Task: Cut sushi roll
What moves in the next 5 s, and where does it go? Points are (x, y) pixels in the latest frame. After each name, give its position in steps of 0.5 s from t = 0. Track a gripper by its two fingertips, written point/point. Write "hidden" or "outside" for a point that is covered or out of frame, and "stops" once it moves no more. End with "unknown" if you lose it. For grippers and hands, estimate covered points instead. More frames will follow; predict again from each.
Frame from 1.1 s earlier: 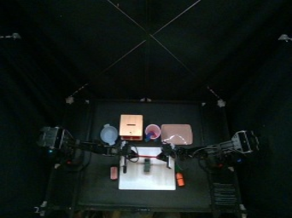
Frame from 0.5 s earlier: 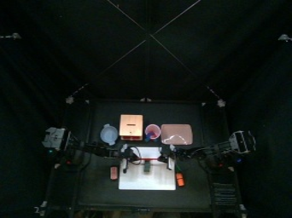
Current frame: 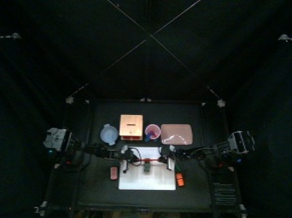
dark green sushi piece: (147, 161) (147, 161) (147, 160) (147, 159) (147, 155) stops
robot's right gripper: (159, 160)/(159, 159) (159, 160)/(159, 159) (159, 161)/(159, 160) (159, 161)/(159, 160) (158, 157)/(159, 156) (159, 160)/(159, 159) (160, 164)/(160, 163) stops

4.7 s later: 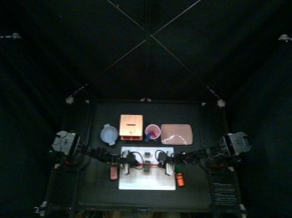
red toy knife: (148, 165) (148, 165) (148, 163) (148, 164) (148, 166) (147, 168) (147, 168) (147, 169) (147, 170) (147, 172) (147, 173)
dark green sushi piece: (147, 170) (147, 170) (147, 170) (147, 170) (147, 170) (147, 171) (146, 172) (146, 172) (146, 172) (146, 174) (146, 177)
robot's left gripper: (138, 165)/(138, 169) (139, 163)/(139, 167) (139, 161)/(139, 165) (139, 163)/(139, 167) (139, 166)/(138, 170) (138, 168)/(138, 172) (138, 168)/(138, 172) (138, 169)/(137, 173) (138, 169)/(137, 173) (137, 170)/(137, 174) (138, 172)/(138, 176)
robot's right gripper: (159, 167)/(159, 166) (159, 165)/(159, 164) (159, 164)/(159, 163) (159, 165)/(159, 164) (159, 169)/(159, 168) (159, 169)/(159, 168) (159, 171)/(159, 170) (159, 173)/(159, 172) (159, 173)/(159, 172) (158, 175)/(158, 174) (158, 177)/(158, 176)

